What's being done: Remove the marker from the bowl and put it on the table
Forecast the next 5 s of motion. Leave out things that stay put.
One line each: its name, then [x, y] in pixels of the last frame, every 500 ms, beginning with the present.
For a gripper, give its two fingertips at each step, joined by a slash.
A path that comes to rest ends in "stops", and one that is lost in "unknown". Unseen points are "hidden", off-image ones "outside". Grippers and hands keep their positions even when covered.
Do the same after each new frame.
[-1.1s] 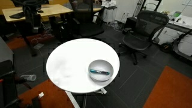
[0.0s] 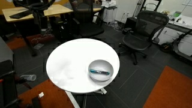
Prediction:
gripper: [43, 33]/[37, 24] [58, 36]/[54, 27] [74, 40]/[73, 31] [87, 50]/[88, 42] [94, 60]/[95, 51] [96, 66]/[98, 57] [99, 70]/[100, 60] [100, 73]/[102, 63] [101, 76]/[102, 66] [102, 78]/[103, 68] [102, 76]/[103, 71]

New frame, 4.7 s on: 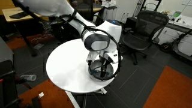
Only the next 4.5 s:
teal marker: [100, 72] [101, 68] [103, 64] [99, 56] [92, 47] [83, 43] [83, 46] [83, 51] [84, 55] [83, 57]
gripper: [102, 77]/[103, 70] [103, 75]/[103, 73] [105, 70]/[105, 68] [107, 58]/[107, 56] [97, 49]/[97, 47] [87, 45]/[87, 44] [85, 48]/[86, 47] [86, 53]/[86, 52] [86, 55]/[87, 53] [86, 56]/[89, 50]

